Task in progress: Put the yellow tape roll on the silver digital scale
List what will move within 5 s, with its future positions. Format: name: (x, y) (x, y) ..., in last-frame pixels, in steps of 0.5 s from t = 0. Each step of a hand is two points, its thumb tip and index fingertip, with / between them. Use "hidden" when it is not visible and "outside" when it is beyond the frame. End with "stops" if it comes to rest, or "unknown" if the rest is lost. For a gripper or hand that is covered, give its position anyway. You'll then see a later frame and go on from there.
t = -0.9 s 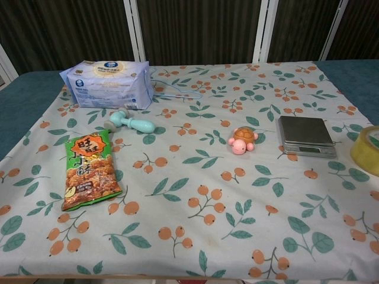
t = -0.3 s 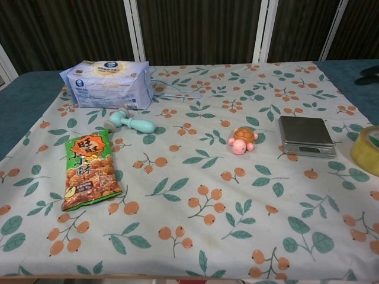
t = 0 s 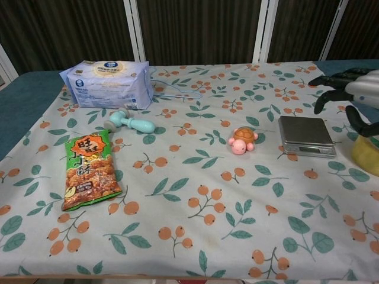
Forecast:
yellow tape roll: (377, 151) (377, 151) (377, 151) (377, 151) (377, 151) (377, 151) (377, 151) (378, 154) (376, 116) (336, 101) (322, 108)
five-fingered robot hand: (348, 107)/(316, 112) (310, 136)/(288, 140) (312, 141)/(294, 148) (308, 142)/(289, 148) (307, 143)/(288, 148) (335, 141)/(307, 106) (372, 162)/(341, 124) (378, 174)/(354, 138) (378, 140)/(355, 98) (330, 125)/(311, 87) (315, 131)/(297, 91)

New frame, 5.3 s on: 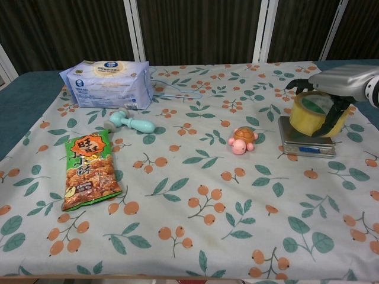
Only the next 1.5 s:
yellow tape roll: (319, 114) (313, 121) stops
five-fingered robot hand: (313, 136)/(296, 95) (323, 131)/(297, 79) (339, 123)/(314, 63) outside

